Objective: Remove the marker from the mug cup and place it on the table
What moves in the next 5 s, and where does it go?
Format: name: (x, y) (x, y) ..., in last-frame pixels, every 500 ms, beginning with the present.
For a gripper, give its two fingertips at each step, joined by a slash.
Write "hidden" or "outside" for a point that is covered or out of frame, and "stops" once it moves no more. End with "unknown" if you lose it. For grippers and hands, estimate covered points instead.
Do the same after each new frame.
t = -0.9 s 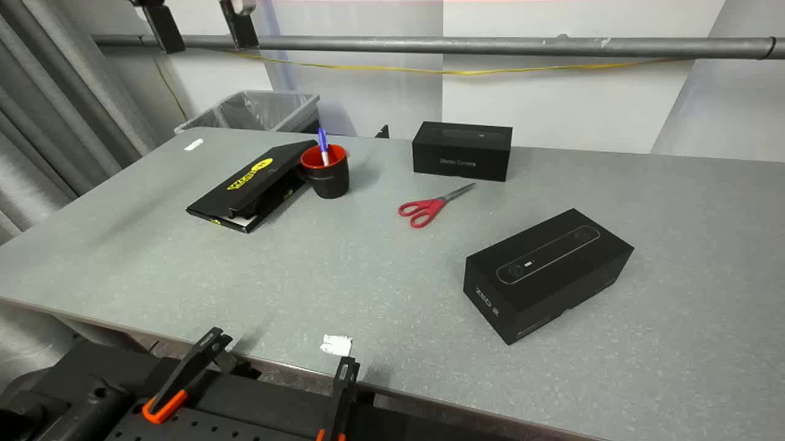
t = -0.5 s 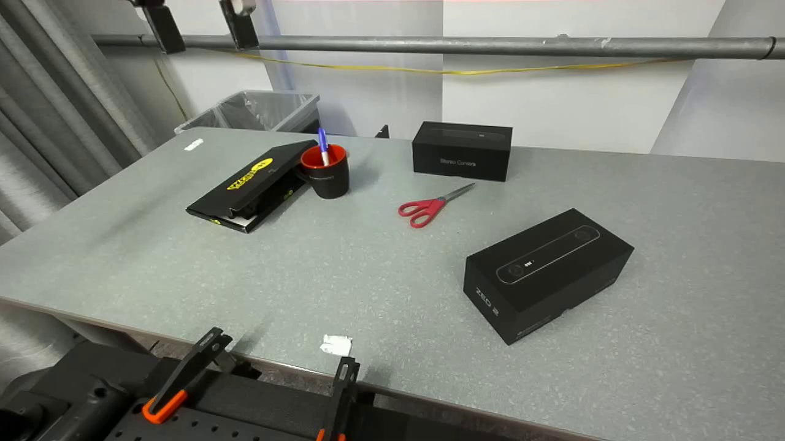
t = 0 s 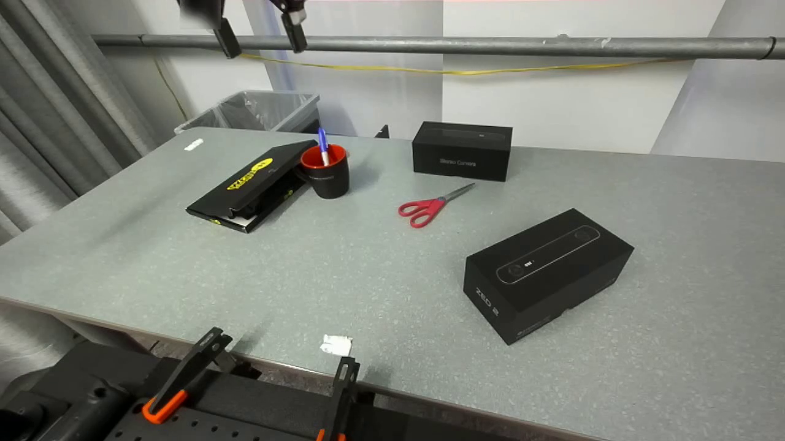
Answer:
gripper: (302, 48)/(241, 55) (329, 71)/(277, 74) (338, 74)/(287, 80) (356, 98)/(311, 107) (345, 111)/(303, 120) (343, 113)/(302, 122) (337, 133)/(297, 142) (342, 127)/(302, 137) (339, 133)/(307, 141) (329, 139)/(320, 141) (327, 133)/(320, 135)

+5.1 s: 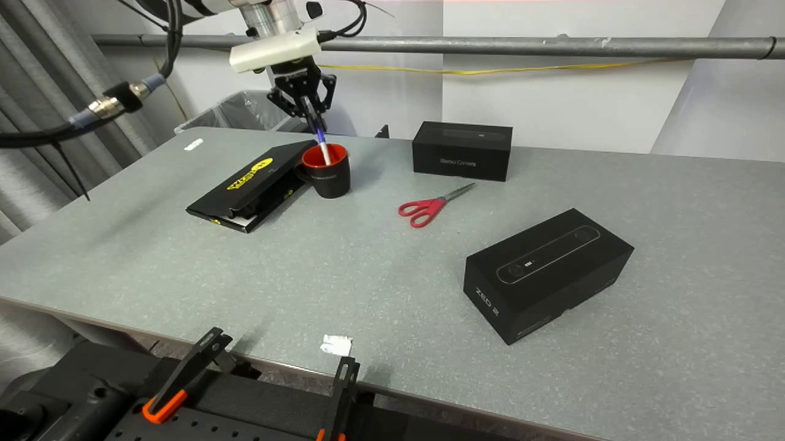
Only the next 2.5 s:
marker with blue cap: (324, 149) (291, 137) (293, 187) (346, 246) (355, 249) (357, 249)
gripper: (325, 130)/(318, 132) (287, 105)/(278, 107) (299, 157)/(288, 159) (355, 224)/(346, 225) (371, 215)/(346, 219) (381, 200)/(337, 207)

